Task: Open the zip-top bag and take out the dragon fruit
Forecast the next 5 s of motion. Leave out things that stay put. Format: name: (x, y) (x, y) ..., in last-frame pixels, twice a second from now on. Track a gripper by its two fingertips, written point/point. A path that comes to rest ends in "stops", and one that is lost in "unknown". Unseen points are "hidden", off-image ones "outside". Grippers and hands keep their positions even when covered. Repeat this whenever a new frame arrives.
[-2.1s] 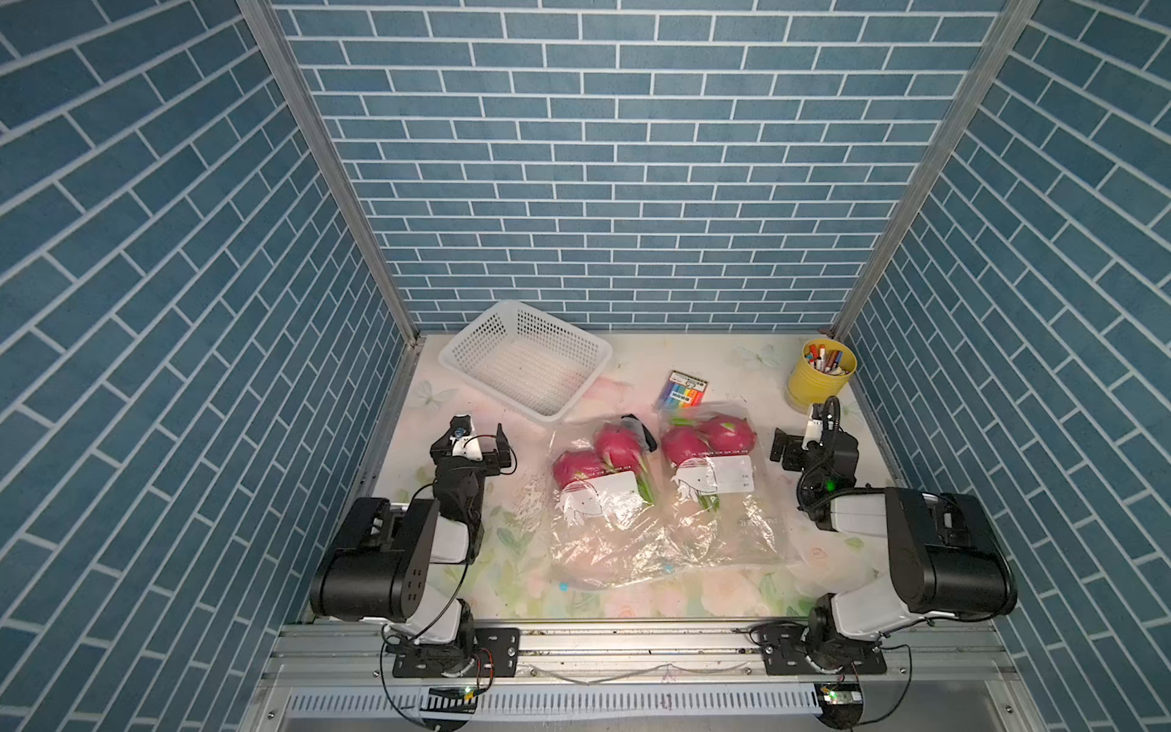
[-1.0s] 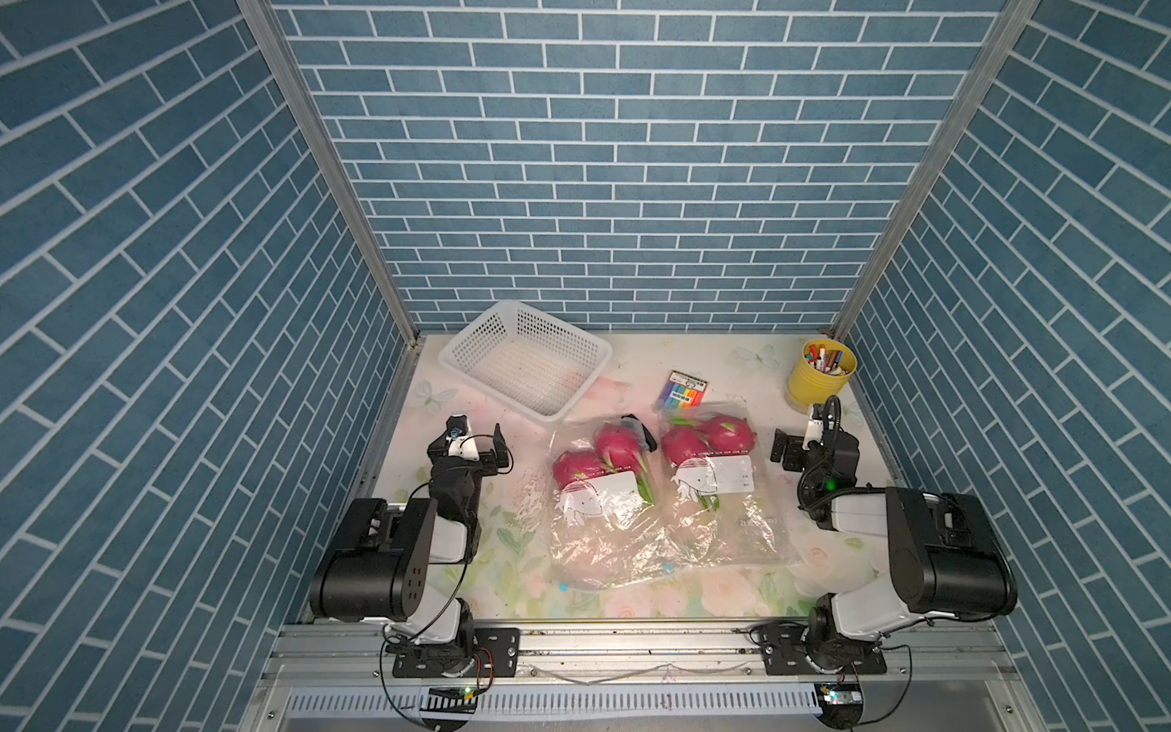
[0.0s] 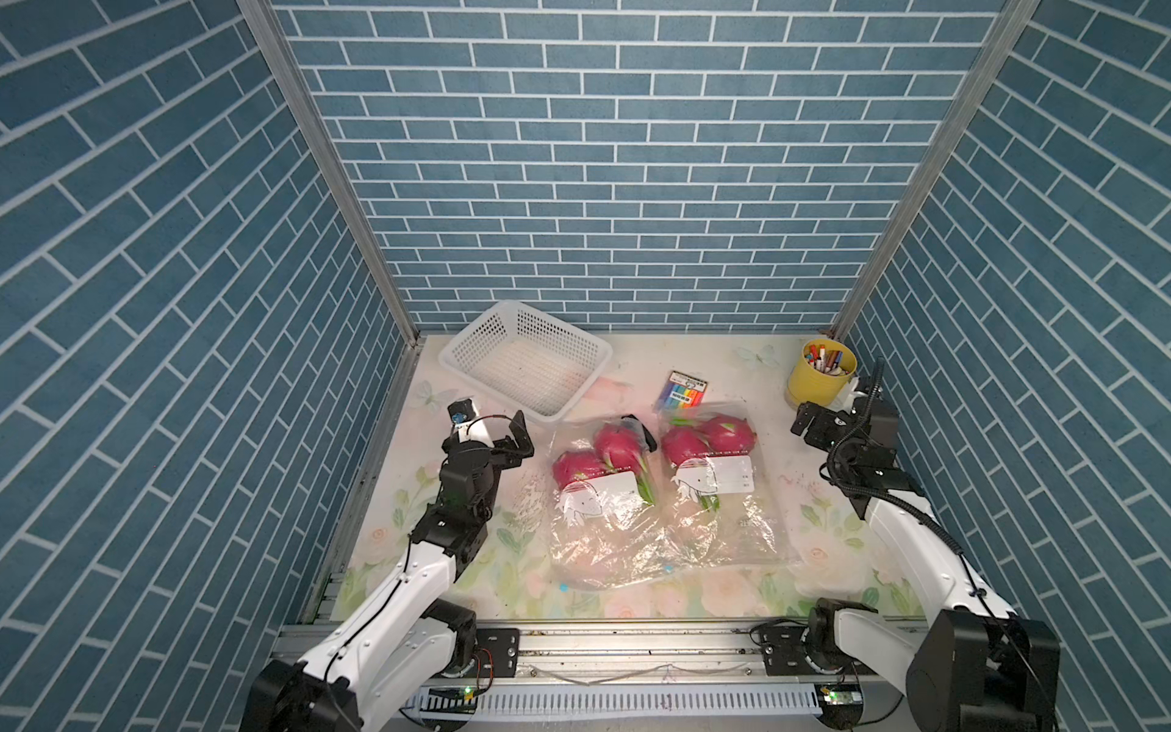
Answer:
clear zip-top bag with dragon fruit: (606, 501) (606, 501) (613, 494) (623, 474) (621, 464) (614, 465) (595, 482) (596, 481) (604, 461) (611, 441) (615, 434)
robot's left gripper: (475, 424)/(522, 414) (543, 505)/(576, 502) (589, 492)/(590, 492) (616, 438)/(619, 437) (621, 426)/(624, 425) (614, 426)/(623, 423) (564, 433)/(595, 426) (518, 498)/(555, 484) (562, 503)/(563, 503) (587, 429)/(589, 427) (604, 417)/(606, 414)
robot's right gripper: (801, 407)/(845, 425) (747, 436)/(787, 448) (718, 450)/(750, 451) (658, 474)/(683, 452) (618, 510)/(644, 470) (636, 482)/(637, 482) (632, 460)/(632, 459) (624, 451)/(624, 451) (632, 448)/(632, 447) (616, 472)/(648, 430) (607, 471)/(631, 426)

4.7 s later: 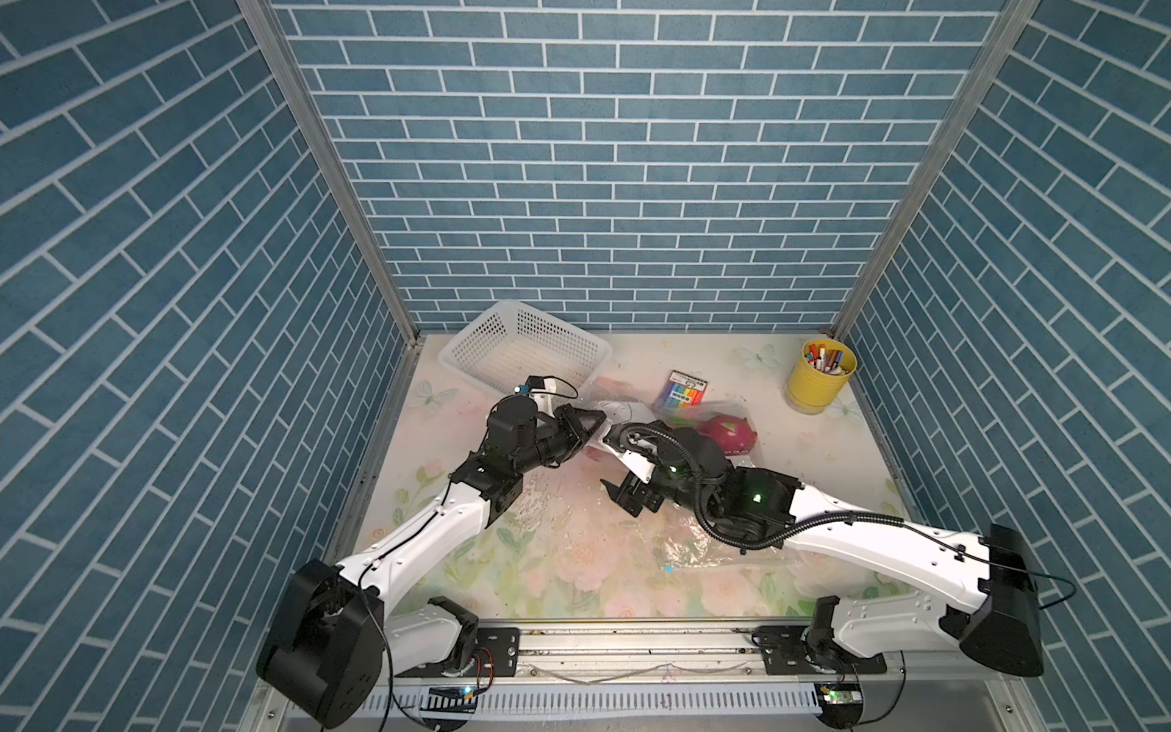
clear zip-top bag with dragon fruit: (615, 434) (616, 434) (616, 432) (614, 427) (625, 438) (632, 445) stops
robot's left gripper: (602, 417)/(604, 415) (603, 417)/(605, 414) (599, 417)/(603, 410) (563, 376)/(585, 369) (570, 395)/(591, 414) (589, 390)/(599, 399) (614, 405)/(614, 405) stops
robot's right gripper: (605, 478)/(634, 431) (608, 456)/(626, 423) (614, 437)/(617, 432) (628, 416)/(628, 415) (628, 405)/(628, 405) (627, 410)/(627, 409) (633, 405)/(652, 384) (631, 394)/(650, 368) (625, 387)/(640, 365) (627, 377)/(634, 368) (624, 381)/(630, 373)

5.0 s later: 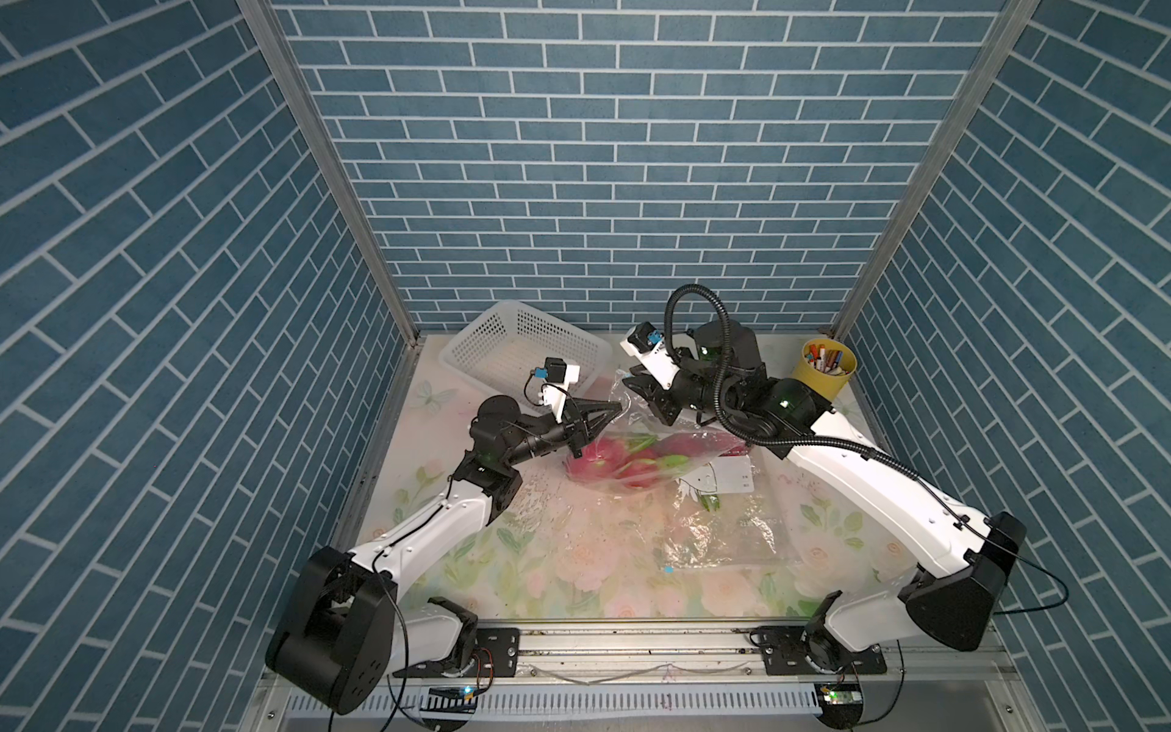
robot's left gripper: (620, 407)/(620, 407) (619, 407)/(619, 407) (605, 381)/(625, 402) (621, 371)/(630, 382) (628, 379)/(628, 379) (628, 381)/(628, 381) (630, 385)/(630, 386) (624, 381)/(625, 382) (596, 363)/(596, 363) stops
robot's right gripper: (624, 381)/(630, 373) (625, 382)/(627, 379) (626, 384)/(628, 381) (630, 388)/(632, 385) (631, 388)/(633, 385) (633, 392)/(635, 389) (640, 398)/(642, 394) (644, 402)/(646, 398) (658, 415)/(661, 412) (686, 439)/(689, 436) (699, 450)/(701, 447)

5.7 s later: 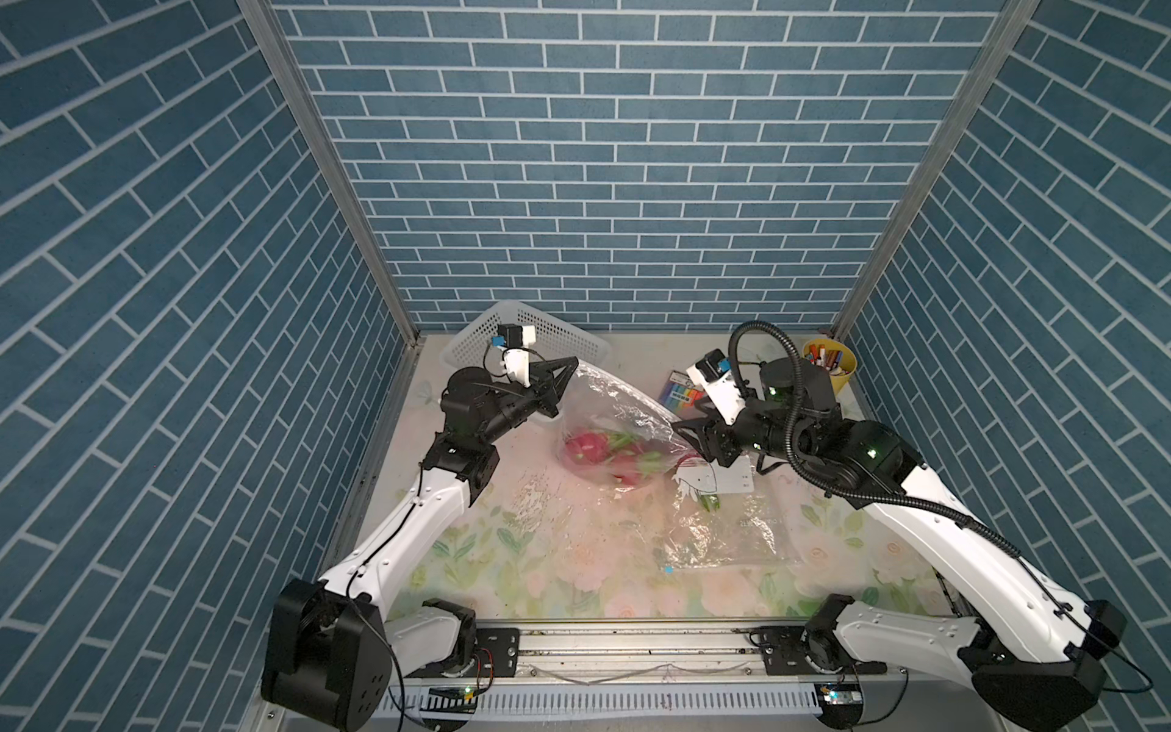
robot's left gripper: (576, 360)/(576, 361) (579, 378)/(579, 378) (596, 361)/(596, 362) (564, 360)/(593, 364) (600, 400)/(625, 395) (624, 392)/(625, 391) (612, 397)/(613, 397) (609, 414)/(609, 414) (610, 412)/(611, 412) (596, 410)/(597, 410) (566, 434)/(568, 434)
robot's right gripper: (675, 425)/(695, 405) (641, 411)/(664, 387) (627, 423)/(628, 421) (639, 400)/(639, 400) (633, 402)/(634, 402) (633, 407)/(633, 407) (636, 397)/(652, 387) (618, 407)/(637, 394) (610, 415)/(630, 402) (597, 432)/(597, 432) (595, 443)/(605, 435)

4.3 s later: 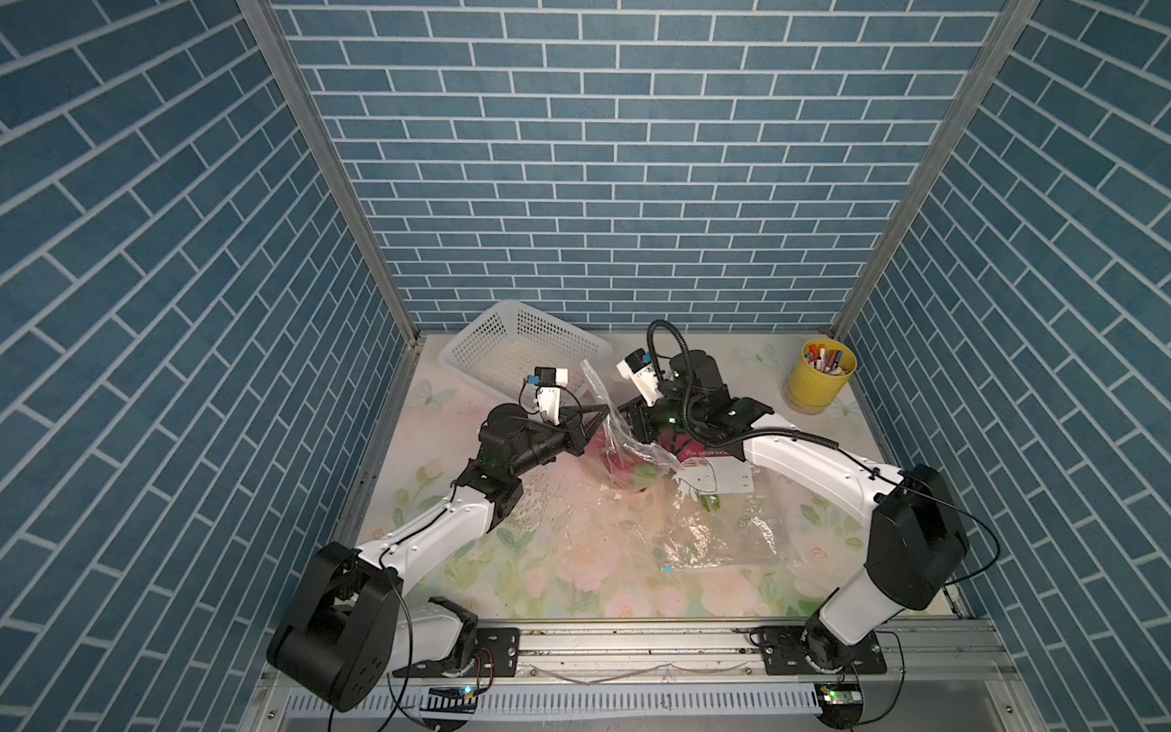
robot's left gripper: (607, 409)/(608, 409) (573, 421)/(574, 421) (567, 438)/(569, 437) (563, 435)/(583, 434) (578, 439)/(598, 437) (600, 431)/(600, 431) (596, 433)/(597, 433) (597, 425)/(597, 425) (598, 425)/(599, 425) (588, 421)/(588, 421) (581, 422)/(581, 422)
robot's right gripper: (604, 421)/(610, 417) (601, 434)/(601, 434) (584, 471)/(606, 454) (606, 458)/(607, 457) (611, 444)/(611, 444) (606, 443)/(622, 434) (619, 415)/(619, 415) (629, 413)/(633, 411) (631, 409)/(632, 409) (626, 413)/(635, 408) (625, 399)/(640, 393)

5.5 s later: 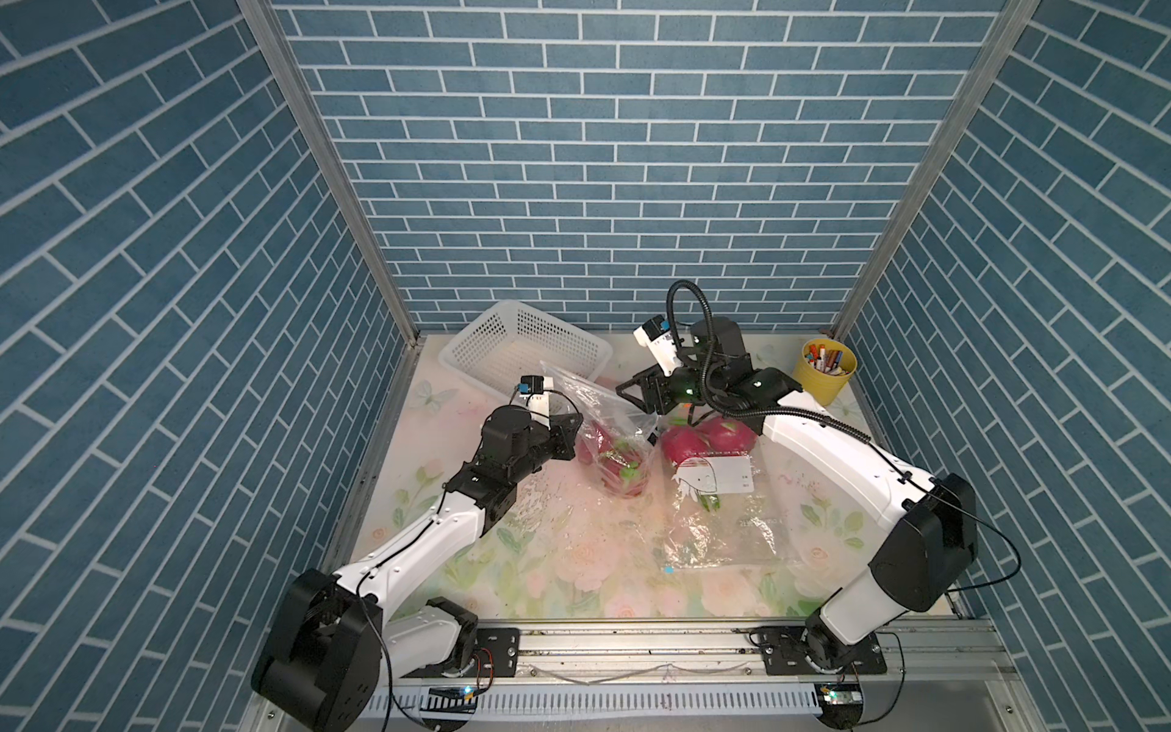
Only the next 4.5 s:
clear zip-top bag with dragon fruit: (608, 432) (604, 432) (611, 433) (623, 434) (616, 432) (616, 435) (618, 440) (618, 445) (617, 449) (606, 467)
robot's left gripper: (578, 417)/(578, 417) (558, 417)/(558, 417) (589, 404)/(589, 404) (599, 408)/(599, 408) (601, 396)/(603, 397) (586, 395)/(609, 404) (606, 411)/(609, 411) (600, 408)/(601, 408) (603, 413)/(604, 413) (608, 421)/(618, 423)
robot's right gripper: (619, 389)/(634, 379) (634, 372)/(652, 358) (626, 377)/(642, 364) (620, 375)/(626, 370) (607, 411)/(611, 407) (610, 414)/(613, 412) (605, 412)/(611, 409) (629, 428)/(636, 426) (629, 438)/(636, 437) (612, 475)/(622, 472)

